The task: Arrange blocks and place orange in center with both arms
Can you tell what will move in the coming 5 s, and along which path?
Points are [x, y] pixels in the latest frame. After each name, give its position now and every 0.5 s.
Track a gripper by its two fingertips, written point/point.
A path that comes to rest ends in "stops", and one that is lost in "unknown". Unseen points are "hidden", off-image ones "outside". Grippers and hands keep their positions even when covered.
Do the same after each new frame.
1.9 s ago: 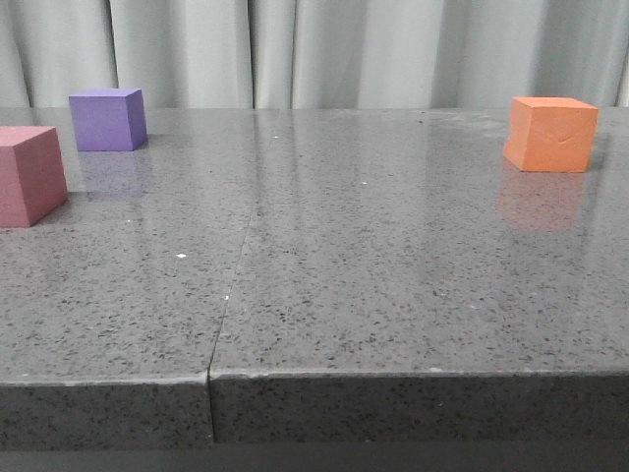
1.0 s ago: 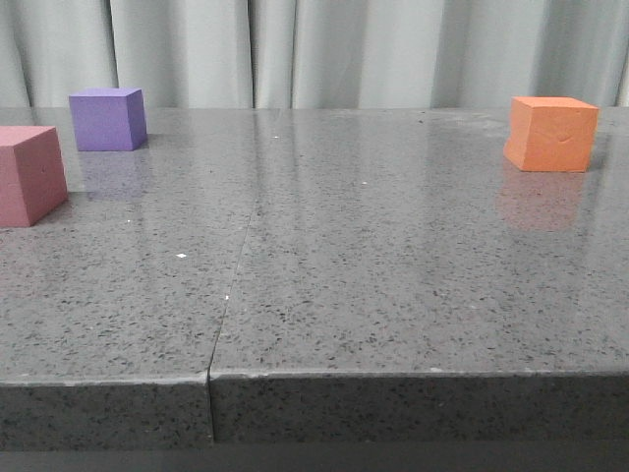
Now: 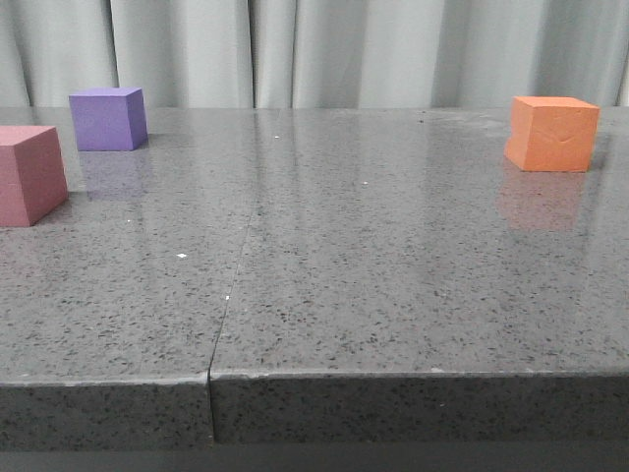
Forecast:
orange block: [551, 134] [551, 134] [551, 134] [551, 134] [551, 133] [551, 133] [550, 133] [551, 123] [487, 109] [407, 94] [346, 115]
right gripper: outside outside outside [549, 29]/[627, 31] [543, 57]/[619, 60] [534, 92]/[607, 95] [526, 127]/[595, 131] [525, 115]/[595, 120] [459, 99]/[530, 107] [377, 81]/[448, 94] [314, 101]/[385, 116]

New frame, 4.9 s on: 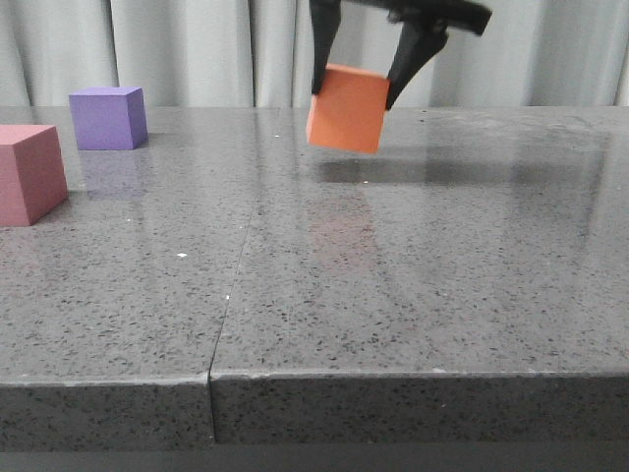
orange block: [348, 108] [340, 142] [336, 142] stops
right gripper: [316, 93]/[387, 109] [307, 130]/[377, 144] [289, 119]/[372, 139] [280, 85]/[372, 110] [282, 43]/[374, 71] outside [451, 32]/[466, 35] outside outside outside outside

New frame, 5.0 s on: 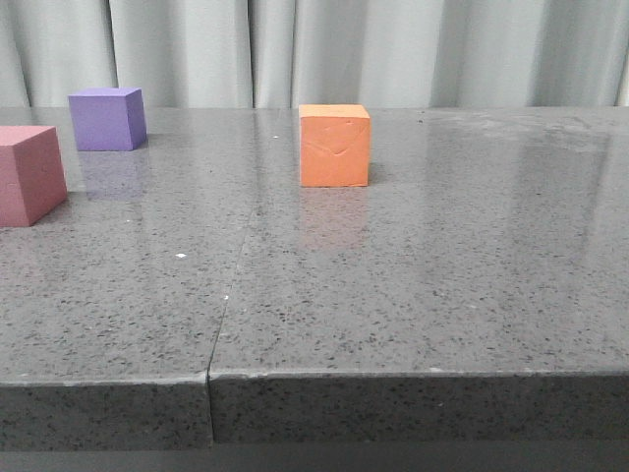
left gripper: outside outside outside outside outside outside [223, 14]/[228, 2] [294, 78]/[293, 61] [341, 130]/[336, 107] [345, 155]/[340, 130] [340, 163]/[339, 140]

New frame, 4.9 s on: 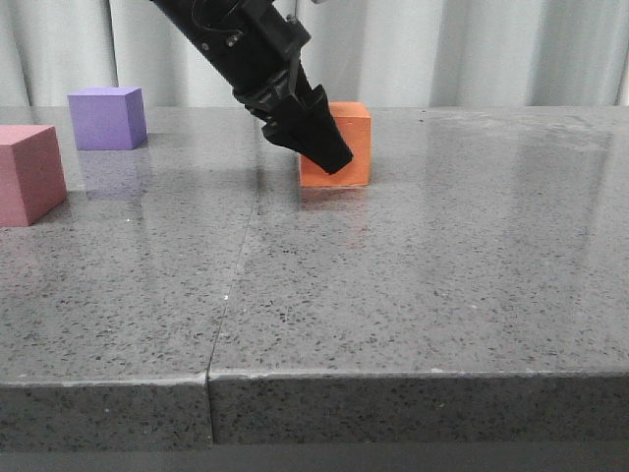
orange block: [335, 144] [335, 138] [316, 92] [279, 9] [193, 36] [136, 51] [78, 90] [67, 119] [71, 136] stops
left gripper: [341, 165]/[339, 142] [338, 157]/[336, 133] [322, 107]/[302, 89] [294, 20]/[239, 14] [217, 50]/[151, 40] [163, 64]/[93, 56] [107, 101]/[35, 98] [96, 128]/[25, 128] [102, 143]/[25, 141] [104, 130]/[21, 132] [85, 90]/[22, 96]

